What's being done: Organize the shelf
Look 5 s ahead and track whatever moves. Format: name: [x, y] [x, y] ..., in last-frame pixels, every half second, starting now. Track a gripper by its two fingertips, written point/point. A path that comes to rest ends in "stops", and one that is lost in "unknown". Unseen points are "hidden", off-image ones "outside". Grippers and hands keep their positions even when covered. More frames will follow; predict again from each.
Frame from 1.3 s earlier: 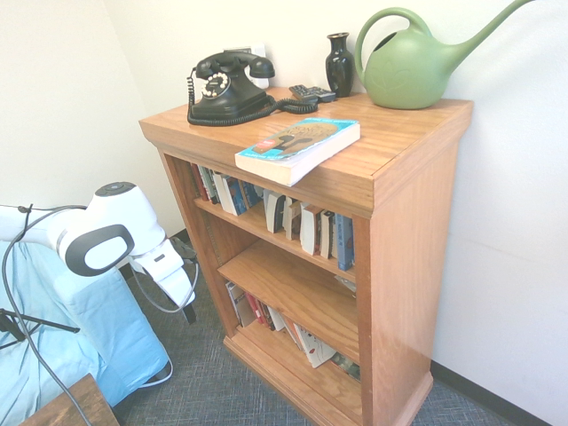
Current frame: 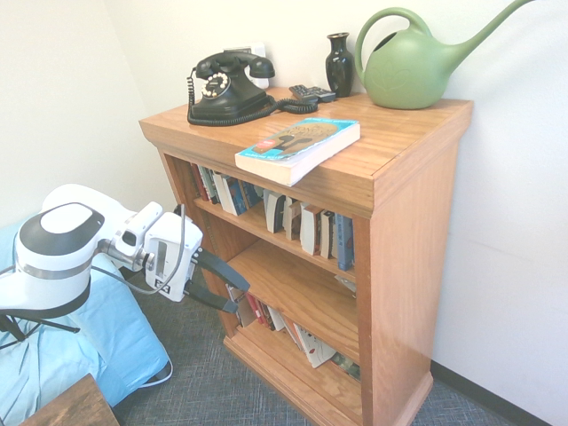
blue and gold paperback book: [298, 149] [298, 149] [298, 149] [298, 149] [298, 149] [299, 149] [298, 148] [288, 150] [243, 169] [197, 188] [193, 204]
gripper: [245, 277]/[236, 300] [229, 192]/[233, 231] [239, 161]/[243, 201] [267, 145]/[270, 185] [286, 141]/[286, 179] [289, 135]/[289, 169] [290, 146]/[290, 165] [287, 149]/[287, 157] [249, 149]/[250, 156] [184, 200]/[184, 203] [163, 241]/[162, 241]

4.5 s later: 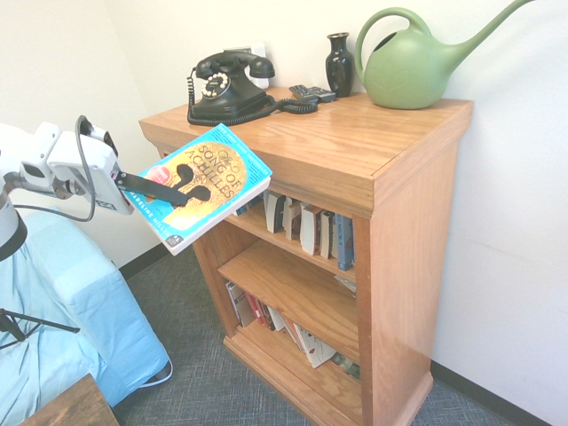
blue and gold paperback book: [197, 188] [193, 204] [190, 220] [196, 226] [213, 217] [221, 208] [225, 205] [228, 202] [231, 200] stops
gripper: [184, 200]/[184, 203] [163, 241]/[162, 241] [163, 238]/[160, 238] [193, 246]/[189, 245] [211, 228]/[207, 227] [211, 217]/[207, 217] [218, 219]/[214, 219] [225, 213]/[221, 213] [228, 204]/[224, 204] [230, 197]/[223, 197] [221, 211]/[207, 211]

